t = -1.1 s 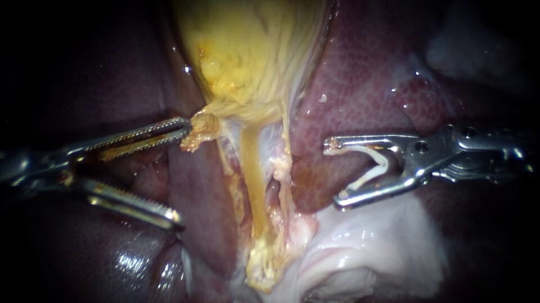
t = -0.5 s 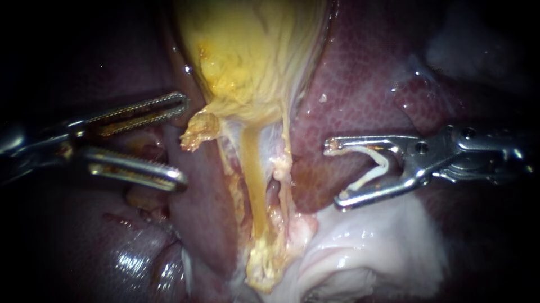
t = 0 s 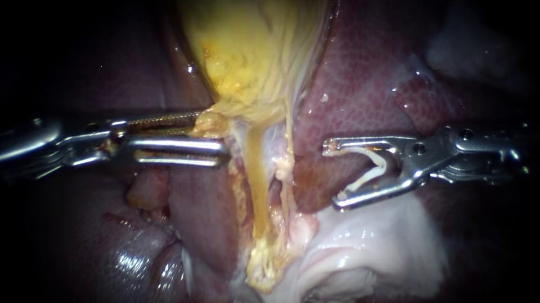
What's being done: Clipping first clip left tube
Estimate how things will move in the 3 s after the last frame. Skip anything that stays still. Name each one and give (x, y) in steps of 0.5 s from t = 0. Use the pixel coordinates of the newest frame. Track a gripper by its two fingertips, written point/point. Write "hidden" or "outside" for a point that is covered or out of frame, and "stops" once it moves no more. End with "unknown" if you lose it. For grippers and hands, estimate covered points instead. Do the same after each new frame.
white surgical clip: (364, 170) (357, 175) (324, 190) (282, 210) (264, 224) (258, 244) (244, 249)
yellow gallbladder: (253, 58) (251, 58) (245, 56) stops
left gripper: (215, 116)/(227, 155) (217, 124)/(219, 133) (200, 117)/(202, 127) (187, 114)/(188, 123) (188, 114)/(190, 124) (193, 110)/(195, 120) (202, 113)/(204, 122)
right gripper: (323, 146)/(334, 205) (318, 151)/(329, 210) (290, 169)/(298, 224) (254, 190)/(258, 240) (240, 204)/(239, 254) (226, 227)/(238, 276) (213, 241)/(220, 266)

